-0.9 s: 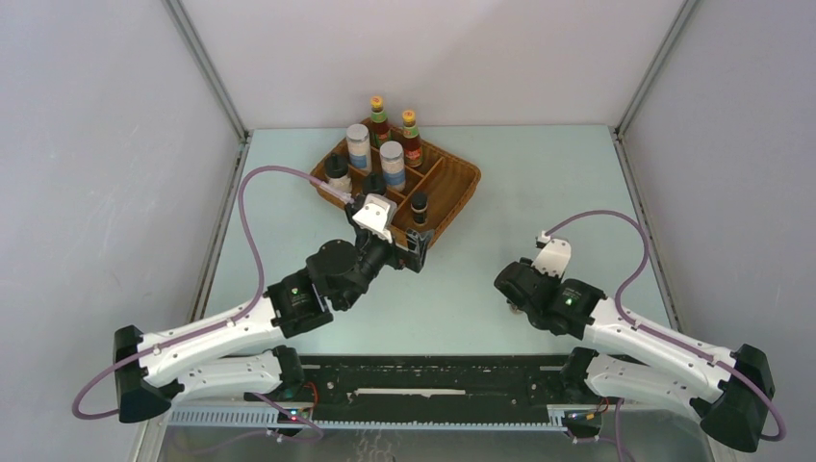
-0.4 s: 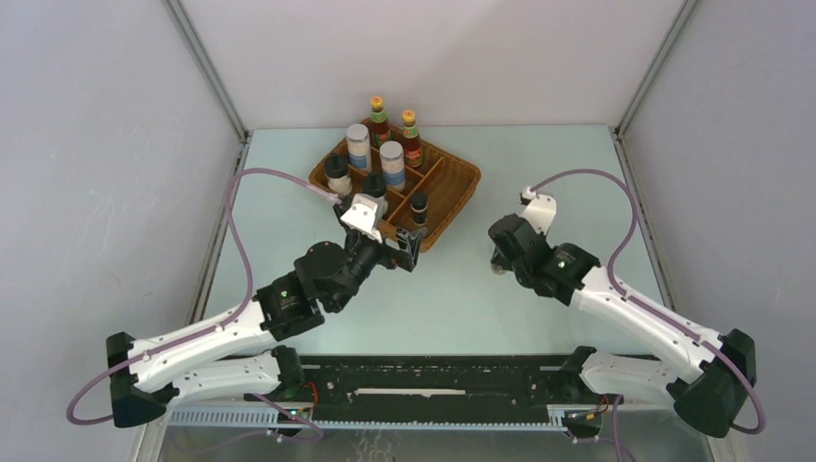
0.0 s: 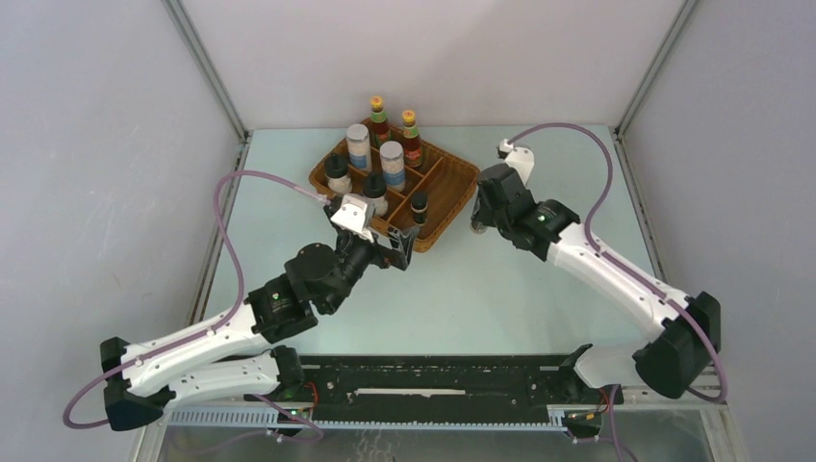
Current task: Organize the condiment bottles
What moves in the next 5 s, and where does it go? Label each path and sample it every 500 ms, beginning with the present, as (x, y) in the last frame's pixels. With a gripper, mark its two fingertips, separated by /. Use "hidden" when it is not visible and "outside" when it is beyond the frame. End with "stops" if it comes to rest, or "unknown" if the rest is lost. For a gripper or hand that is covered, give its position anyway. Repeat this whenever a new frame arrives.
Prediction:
small black-capped spice jar: (479, 218) (454, 188) (443, 176) stops
robot's left gripper: (376, 208)/(416, 224) (364, 208)/(405, 223) stops
robot's right gripper: (480, 205)/(497, 208) (452, 172)/(469, 173) (439, 162)/(455, 163) stops

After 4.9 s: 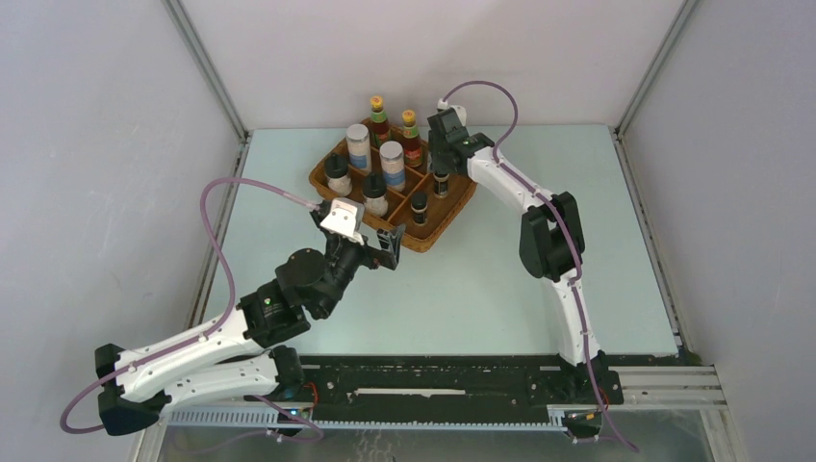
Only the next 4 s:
robot's left gripper: (360, 209)/(402, 223) (359, 208)/(401, 223) (359, 208)/(401, 223) (359, 208)/(401, 223) (358, 208)/(401, 222) (314, 168)/(361, 170) (277, 143)/(318, 141) (257, 155)/(293, 150) (251, 156)/(287, 153)
robot's right gripper: (435, 167)/(451, 167) (435, 168)/(452, 168) (436, 175)/(456, 175) (433, 176)/(459, 176) (431, 174)/(458, 173) (439, 148)/(470, 145) (498, 149)/(534, 149) (507, 146)/(544, 144) (516, 139)/(552, 138)

